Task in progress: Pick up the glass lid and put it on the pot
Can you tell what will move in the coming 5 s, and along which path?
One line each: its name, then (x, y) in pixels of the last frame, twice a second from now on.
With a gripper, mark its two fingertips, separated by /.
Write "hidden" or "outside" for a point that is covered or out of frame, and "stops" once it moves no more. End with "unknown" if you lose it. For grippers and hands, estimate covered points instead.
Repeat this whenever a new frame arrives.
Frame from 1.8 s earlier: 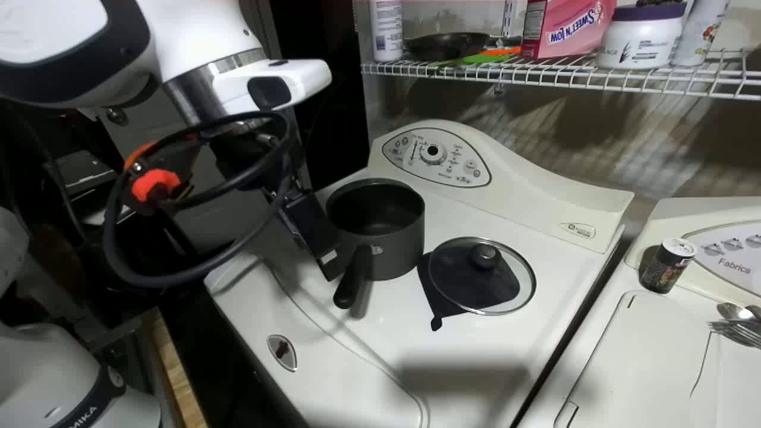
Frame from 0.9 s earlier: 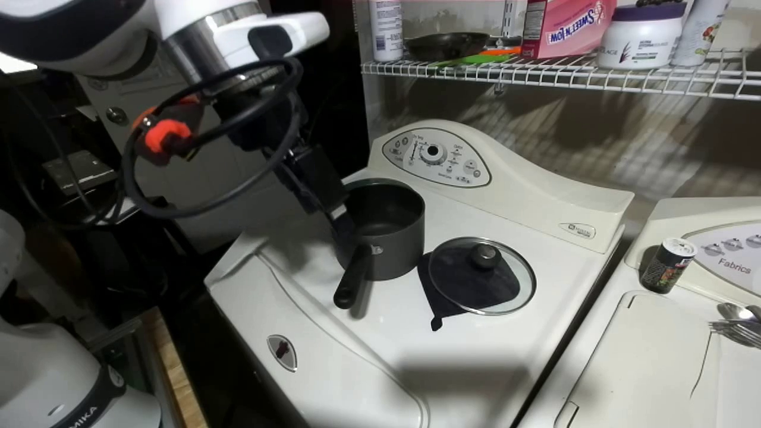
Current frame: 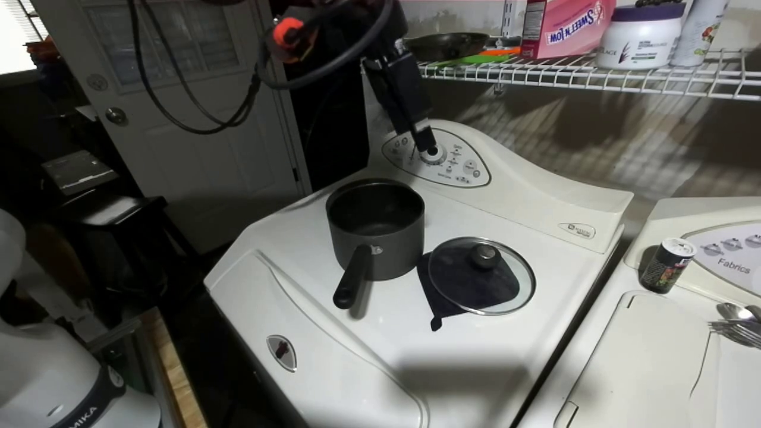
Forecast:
gripper: (427, 147)/(406, 132) (471, 169)/(448, 154) (464, 194)/(444, 175) (457, 249)/(441, 221) (476, 254)/(460, 223) (497, 269)/(480, 233) (498, 277)/(482, 241) (495, 279)/(478, 244) (489, 279)/(473, 247) (483, 274)/(473, 253) (490, 273)/(475, 244)

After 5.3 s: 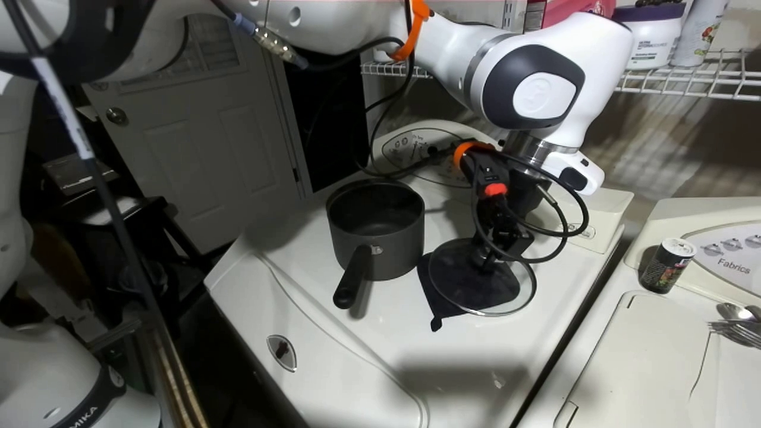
glass lid with black knob: (483, 276) (483, 276) (486, 273) (486, 260) (482, 248) (484, 223) (484, 196) (456, 193) (426, 199) (403, 203) (379, 207)
gripper: (488, 270)/(477, 249) (488, 270)/(477, 249) (492, 268)/(481, 247) (491, 253)/(479, 233) (487, 237)/(472, 220) (488, 209)/(471, 195) (490, 179)/(472, 166) (462, 175)/(444, 164) (421, 185)/(404, 175) (398, 190)/(381, 180) (383, 193)/(364, 184)

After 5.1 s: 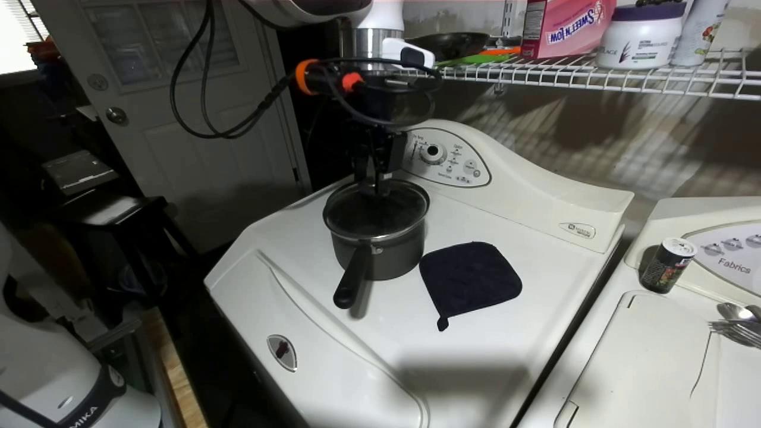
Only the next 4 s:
gripper: (382, 193)/(363, 184) (378, 188)/(359, 180) (378, 186)/(359, 178) (378, 186)/(358, 178) (379, 186)/(360, 178) (382, 186)/(363, 179) (385, 189)/(364, 181) (395, 178)/(363, 167) (397, 173)/(364, 162)

